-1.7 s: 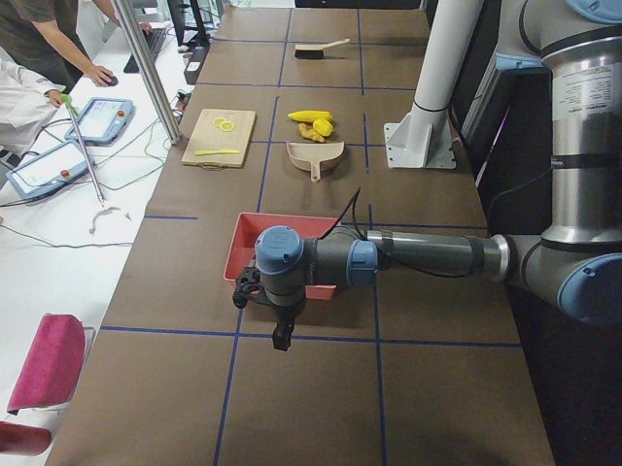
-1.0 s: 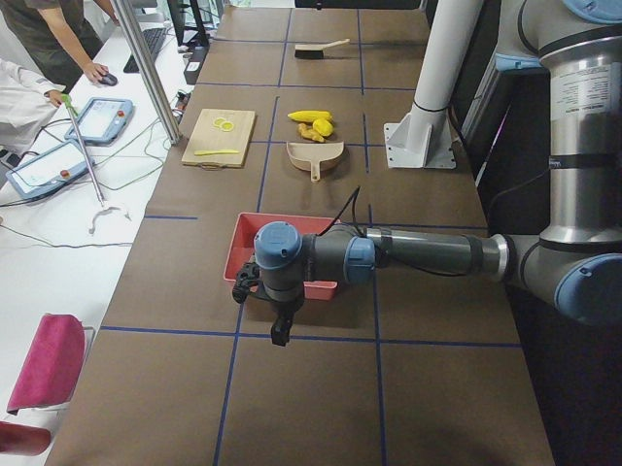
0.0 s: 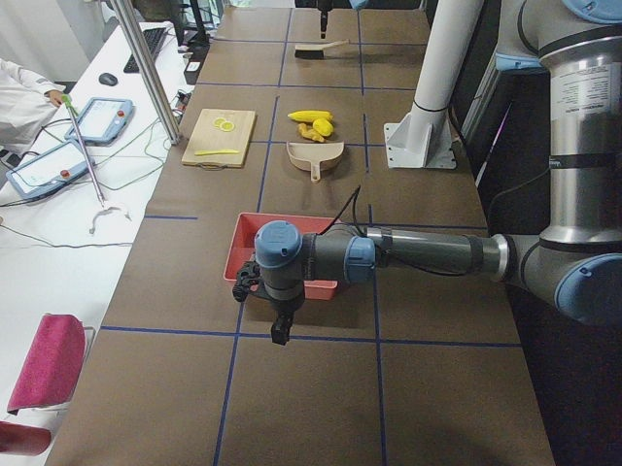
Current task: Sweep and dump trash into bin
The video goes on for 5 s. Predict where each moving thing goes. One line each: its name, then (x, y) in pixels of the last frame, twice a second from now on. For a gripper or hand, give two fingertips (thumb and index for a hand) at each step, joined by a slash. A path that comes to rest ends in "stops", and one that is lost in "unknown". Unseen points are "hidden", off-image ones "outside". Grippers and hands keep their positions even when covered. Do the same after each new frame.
hand brush with black bristles: (318, 49) (318, 49) (316, 49) (314, 49) (311, 49) (308, 52) (305, 57) (301, 63) (300, 66) stops
robot's left gripper: (286, 339)/(297, 305) (286, 338)/(297, 305) (287, 339)/(298, 305) (286, 338)/(297, 304) (273, 325)/(287, 292) (253, 305)/(271, 275) (243, 246)/(269, 228) (262, 174)/(287, 164) (282, 149)/(307, 143) (298, 156)/(322, 153) (306, 159)/(329, 156)
robot's right gripper: (323, 40)/(323, 32) (328, 50)/(328, 42) (331, 55)/(331, 48) (331, 54)/(331, 52) (328, 54)/(328, 52) (319, 55)/(319, 52) (313, 60)/(313, 58) (315, 68)/(315, 65) stops

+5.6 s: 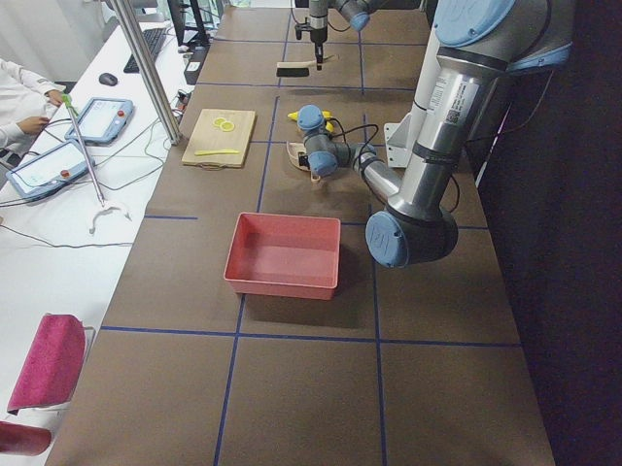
hand brush with black bristles: (302, 68) (302, 68) (302, 68) (303, 68) (304, 69) (309, 73) (313, 77) (316, 81) (321, 91) (325, 101) (325, 106)
robot's left gripper: (310, 167)/(333, 164) (313, 172)/(335, 168) (315, 171)/(324, 170) (302, 171)/(310, 170) (303, 171)/(311, 170) (307, 167)/(315, 166) stops
robot's right gripper: (319, 71)/(318, 69) (319, 71)/(318, 69) (319, 72)/(318, 69) (319, 72)/(318, 69) (320, 72)/(319, 70) (325, 77)/(325, 74) (331, 82)/(330, 80) (333, 85)/(333, 82) (338, 91)/(338, 89) (343, 105)/(343, 102) (343, 111)/(343, 108)

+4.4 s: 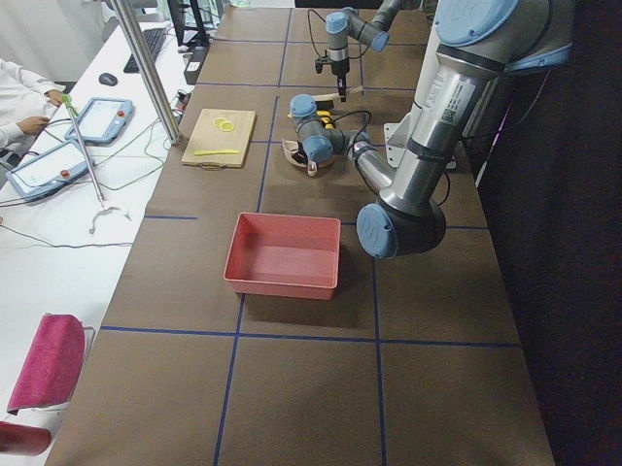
hand brush with black bristles: (325, 100) (325, 105) (326, 110) (326, 113) (327, 116) (328, 120) (329, 124) (329, 126) (329, 129) stops
yellow corn cob: (310, 116) (310, 117) (310, 119) (309, 122) (309, 125) (308, 128) (309, 131) (308, 133) (308, 136) (307, 139) (307, 142)
robot's right gripper: (343, 104)/(343, 101) (342, 110)/(343, 107) (344, 113)/(344, 110) (344, 116)/(344, 114) (343, 120)/(343, 117) (344, 123)/(344, 120) (345, 128)/(345, 125) (343, 135)/(342, 132) (344, 137)/(343, 134) stops

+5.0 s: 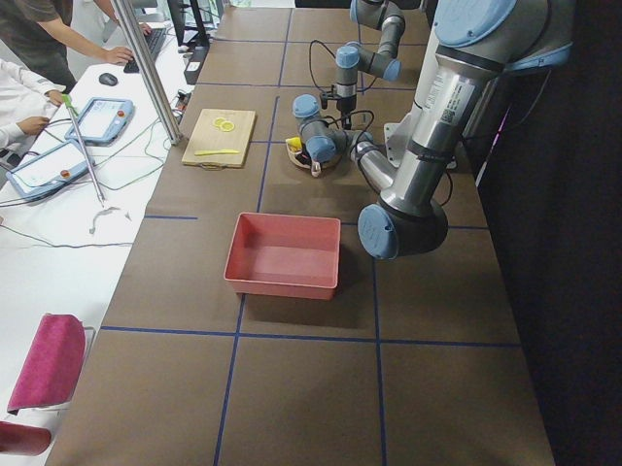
hand brush with black bristles: (330, 133) (330, 133) (331, 132) (331, 130) (330, 125) (329, 120) (328, 116) (322, 114) (319, 113) stops
beige dustpan: (314, 156) (314, 156) (314, 156) (314, 155) (313, 153) (312, 150) (309, 148) (295, 145) (276, 153) (253, 172) (233, 193)
yellow corn cob: (307, 142) (307, 142) (307, 141) (307, 140) (306, 138) (305, 136) (302, 134) (291, 133) (274, 141) (253, 160) (234, 182)
yellow toy potato: hidden hidden hidden hidden hidden hidden hidden (308, 139) (298, 149) (278, 169) (261, 190)
tan toy ginger root: (302, 149) (302, 149) (302, 149) (302, 148) (301, 147) (299, 145) (296, 144) (282, 143) (263, 153) (240, 174) (218, 197)
robot's left gripper: (313, 168)/(321, 167) (313, 168)/(321, 167) (312, 167)/(320, 166) (312, 167)/(320, 166) (312, 167)/(320, 166) (311, 166)/(320, 165) (312, 163)/(320, 162) (300, 160)/(308, 159) (280, 168)/(290, 165) (261, 194)/(271, 191) (242, 220)/(253, 217)
robot's right gripper: (345, 142)/(344, 138) (345, 142)/(344, 139) (345, 141)/(345, 138) (346, 139)/(345, 136) (347, 136)/(346, 132) (347, 129)/(346, 125) (343, 122)/(342, 118) (338, 119)/(338, 115) stops

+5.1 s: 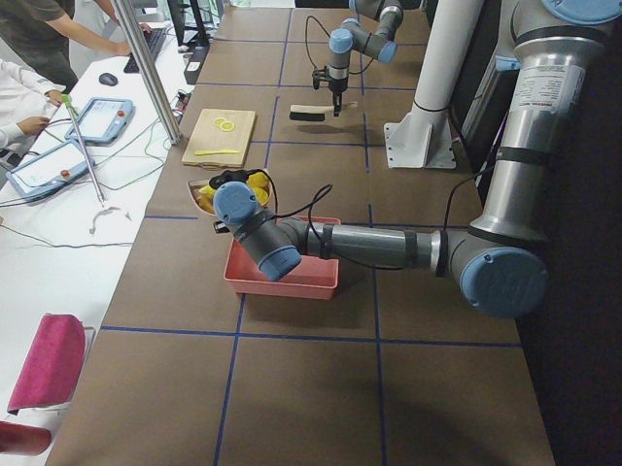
beige dustpan: (227, 199) (226, 228) (224, 257) (227, 272) (235, 273) (243, 275) (240, 263) (225, 233) (219, 206) (244, 183) (268, 161)
yellow corn cob: (228, 188) (226, 214) (224, 240) (232, 250) (250, 244) (269, 239) (279, 236) stops
yellow toy potato: (257, 196) hidden hidden hidden hidden hidden (296, 254) stops
tan toy ginger root: (212, 203) (210, 227) (208, 250) (217, 260) (236, 257) (255, 253) (265, 251) stops
hand of person in white on the right: (45, 117)/(49, 122) (45, 117)/(49, 122) (45, 117)/(49, 122) (45, 117)/(49, 122) (45, 117)/(49, 122) (45, 117)/(49, 122) (38, 111)/(43, 117) (24, 97)/(30, 104) (13, 85)/(19, 94) outside outside
robot's left gripper: (239, 227)/(250, 224) (229, 256)/(241, 252) (222, 286)/(234, 285) (224, 285)/(236, 286) (226, 283)/(238, 285) (225, 285)/(238, 288) (226, 275)/(239, 277) (225, 253)/(238, 252) (231, 220)/(243, 216) (242, 187)/(252, 183) (272, 171)/(282, 168)

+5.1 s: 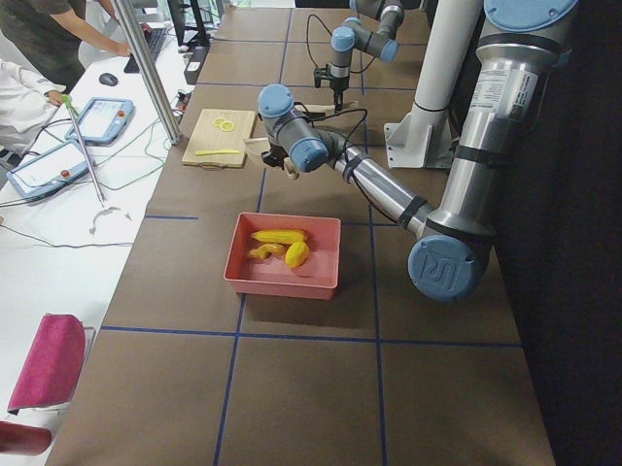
beige dustpan: (275, 155) (307, 149) (316, 154) stops
robot's left gripper: (282, 168)/(291, 166) (312, 161)/(321, 159) (320, 166)/(328, 166) (319, 171)/(327, 170) (319, 169)/(327, 168) (318, 167)/(326, 167) (313, 168)/(322, 168) (298, 173)/(317, 171) (281, 168)/(306, 163) (260, 172)/(285, 164) (230, 206)/(256, 195)

